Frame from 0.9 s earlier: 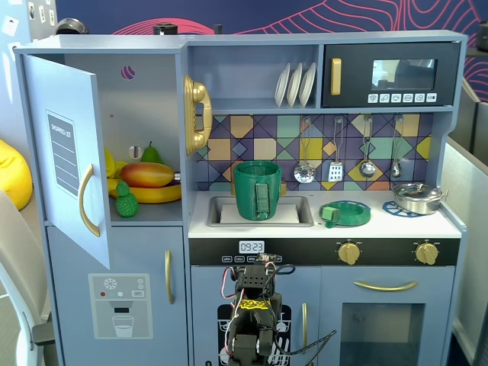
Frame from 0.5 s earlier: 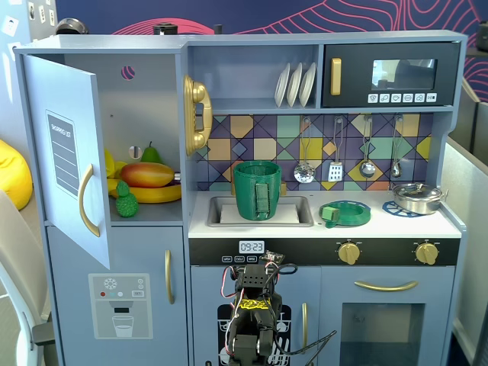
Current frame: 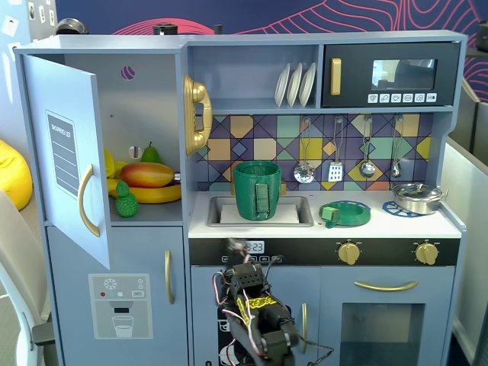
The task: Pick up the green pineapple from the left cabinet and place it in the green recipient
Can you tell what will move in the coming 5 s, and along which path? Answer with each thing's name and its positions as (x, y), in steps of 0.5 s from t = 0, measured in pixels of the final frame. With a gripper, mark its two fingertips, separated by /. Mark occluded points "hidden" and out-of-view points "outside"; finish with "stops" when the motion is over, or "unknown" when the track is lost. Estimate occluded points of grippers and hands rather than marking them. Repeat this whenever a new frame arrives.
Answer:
green toy pineapple: (126, 201) (126, 201) (126, 201) (126, 201) (126, 201) (126, 201) (126, 201) (126, 200) (127, 199) (145, 196) (203, 178)
gripper: (229, 299)/(229, 300) (171, 249)/(171, 249) (153, 216)/(157, 228) (145, 194)/(148, 217) (143, 196)/(147, 220) (139, 189)/(142, 213) (135, 185)/(138, 208) (128, 185)/(131, 207) (125, 189)/(126, 196) (132, 190)/(135, 196) (198, 170)/(201, 177)

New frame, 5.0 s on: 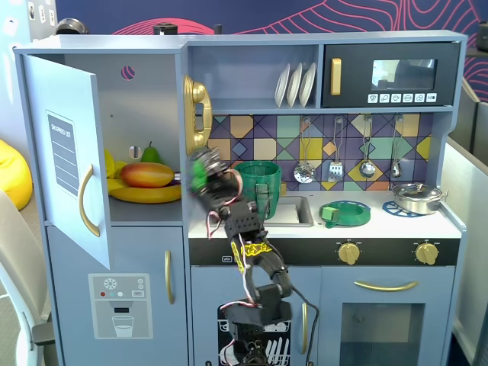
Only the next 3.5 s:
gripper: (198, 170)/(201, 177) (268, 146)/(268, 154) (259, 145)/(260, 152) (259, 141)/(259, 162) (258, 154)/(259, 176) (261, 225)/(260, 246) (263, 282)/(262, 297) (262, 327)/(259, 340)

